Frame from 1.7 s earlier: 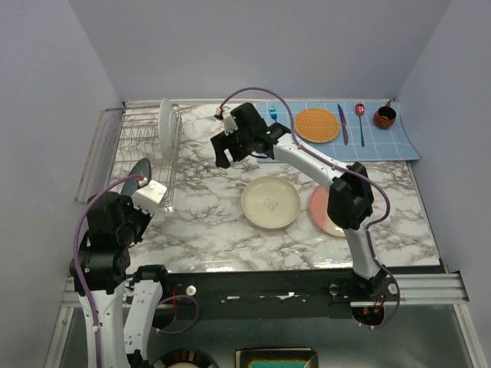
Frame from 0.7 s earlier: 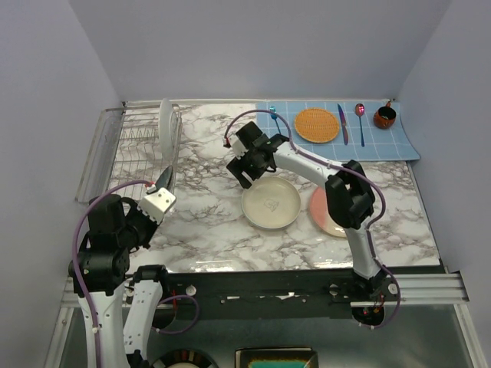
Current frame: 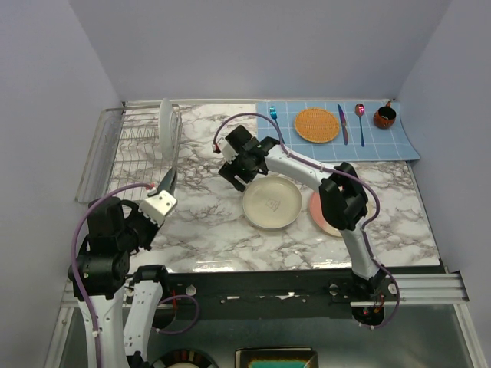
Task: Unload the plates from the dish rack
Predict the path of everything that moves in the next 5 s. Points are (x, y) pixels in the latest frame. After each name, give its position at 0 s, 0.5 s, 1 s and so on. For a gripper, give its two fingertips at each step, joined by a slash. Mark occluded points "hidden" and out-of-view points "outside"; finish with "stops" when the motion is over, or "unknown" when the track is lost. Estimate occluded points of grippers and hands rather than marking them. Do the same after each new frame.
dark teal plate: (163, 190) (166, 190) (167, 190) (170, 191) (176, 195) (179, 196) (178, 181) (176, 150) (176, 147) (185, 144) (196, 136)
cream plate: (272, 202) (273, 202) (277, 205) (283, 209) stops
robot's left gripper: (158, 220)/(160, 221) (161, 220)/(162, 221) (161, 220)/(162, 221) (163, 221)/(164, 222) (167, 225)/(168, 226) (168, 228)/(169, 229) (168, 216)/(169, 217) (164, 179)/(165, 180) (165, 171)/(166, 172) (175, 162)/(176, 163) (186, 160)/(186, 161)
robot's right gripper: (237, 189)/(249, 173) (237, 197)/(248, 181) (242, 203)/(252, 186) (246, 207)/(257, 190) (248, 199)/(260, 183) (257, 150)/(275, 139) (253, 155)/(270, 144) (249, 148)/(267, 137) (244, 142)/(260, 135) (236, 129)/(246, 126) (232, 129)/(239, 132)

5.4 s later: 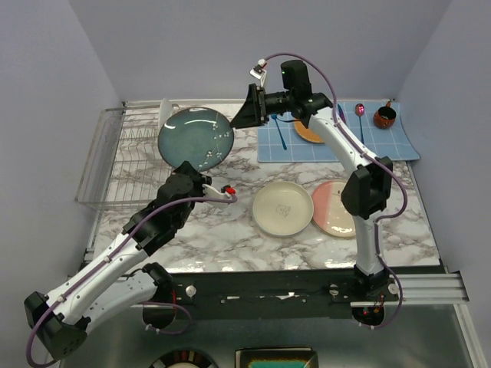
dark teal plate: (196, 139) (198, 141) (200, 144) (202, 146) (201, 148) (202, 150) (202, 151) (205, 152) (208, 154) (217, 149) (221, 154)
robot's left gripper: (187, 163)/(187, 164) (191, 165)/(191, 167) (191, 168)/(191, 169) (193, 168)/(193, 169) (192, 171)/(192, 172) (191, 173)/(191, 174) (191, 174)/(191, 175) (193, 175)/(193, 176) (194, 176)/(194, 177) (185, 166)/(186, 174) (178, 161)/(181, 170)
robot's right gripper: (231, 125)/(236, 127) (226, 127)/(231, 129) (218, 133)/(222, 134) (212, 143)/(215, 144) (214, 146)/(216, 146) (215, 147)/(217, 147) (216, 148)/(218, 148) (220, 148)/(222, 149) (223, 152)/(224, 153) (230, 146)/(231, 147) (233, 151)/(234, 152)

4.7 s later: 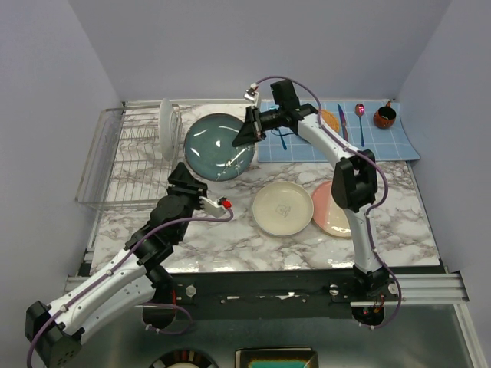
dark teal plate: (219, 147) (222, 158) (224, 172) (221, 185) (216, 197) (214, 205) (212, 211) stops
robot's left gripper: (182, 163)/(184, 172) (172, 152)/(177, 164) (170, 138)/(178, 154) (176, 126)/(184, 145) (177, 126)/(185, 145) (177, 127)/(185, 146) (178, 129)/(185, 149) (177, 131)/(185, 152) stops
robot's right gripper: (232, 145)/(233, 146) (234, 155)/(235, 156) (237, 166)/(238, 166) (232, 184)/(233, 185) (226, 189)/(227, 189) (224, 197)/(225, 197) (223, 204)/(224, 204) (222, 207)/(224, 207) (220, 206)/(224, 206) (220, 203)/(225, 201) (223, 199)/(228, 195)

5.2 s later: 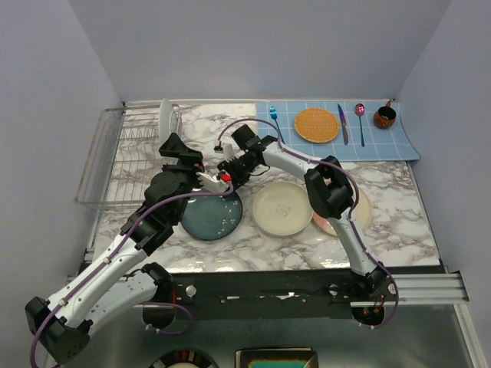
robot's left gripper: (176, 135)/(183, 155) (176, 136)/(183, 157) (172, 127)/(185, 149) (151, 129)/(174, 149) (136, 132)/(162, 143) (149, 124)/(171, 132) (149, 122)/(169, 129) (150, 124)/(171, 130) (155, 128)/(170, 132) (163, 132)/(168, 133) (172, 136)/(172, 136)
robot's right gripper: (224, 197)/(230, 192) (228, 194)/(235, 188) (230, 169)/(238, 163) (239, 154)/(249, 147) (245, 156)/(254, 150) (248, 163)/(257, 157) (248, 165)/(257, 159) (250, 160)/(259, 154) (252, 162)/(261, 156) stops

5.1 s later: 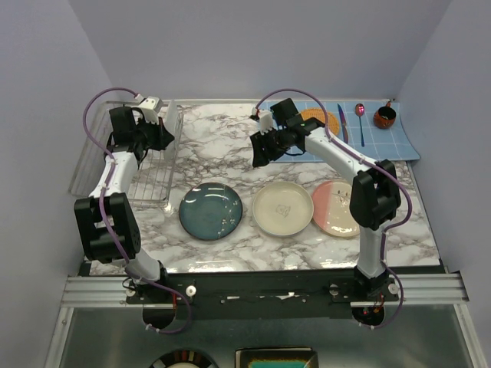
red and teal floral plate with white underside: (171, 131) (170, 131) (167, 133) (159, 128) (150, 124) (134, 110) (123, 93) (176, 116) (190, 138) (193, 146) (198, 150)
wire dish rack: (130, 153) (130, 156) (129, 160) stops
robot's left gripper: (171, 136)/(171, 136) (170, 135)/(170, 135) (168, 136)/(168, 136) (154, 126)/(154, 126) (147, 127)/(147, 127) (136, 114)/(136, 114) (123, 100)/(123, 100) (174, 129)/(174, 129) (189, 158)/(189, 158) (199, 171)/(199, 171) (202, 165)/(202, 165)
robot's right gripper: (253, 165)/(263, 159) (253, 166)/(262, 160) (252, 166)/(261, 161) (253, 169)/(261, 163) (252, 170)/(261, 165) (252, 171)/(260, 165) (252, 171)/(260, 165) (250, 154)/(259, 149) (271, 124)/(279, 125) (267, 124)/(270, 130) (249, 133)/(251, 139)

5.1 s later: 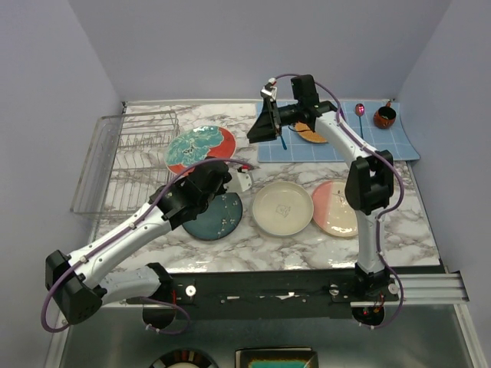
red and teal floral plate with white underside: (200, 151) (210, 159) (218, 163) (223, 158) (224, 163) (223, 164) (222, 164) (223, 165) (222, 166) (222, 164) (225, 162)
robot's left gripper: (204, 171)/(204, 171) (209, 179)/(209, 179) (215, 184)/(215, 184) (218, 180)/(218, 180) (219, 186)/(219, 186) (218, 186)/(218, 186) (218, 186)/(218, 186) (218, 185)/(218, 187) (217, 178)/(217, 189) (212, 173)/(212, 192) (207, 180)/(206, 200)
robot's right gripper: (248, 136)/(250, 141) (249, 137)/(250, 142) (247, 145)/(249, 150) (243, 151)/(246, 156) (240, 152)/(241, 154) (240, 153)/(240, 154) (240, 153)/(240, 154) (240, 155)/(240, 156) (239, 156)/(239, 156) (238, 157)/(238, 157) (242, 149)/(242, 150)

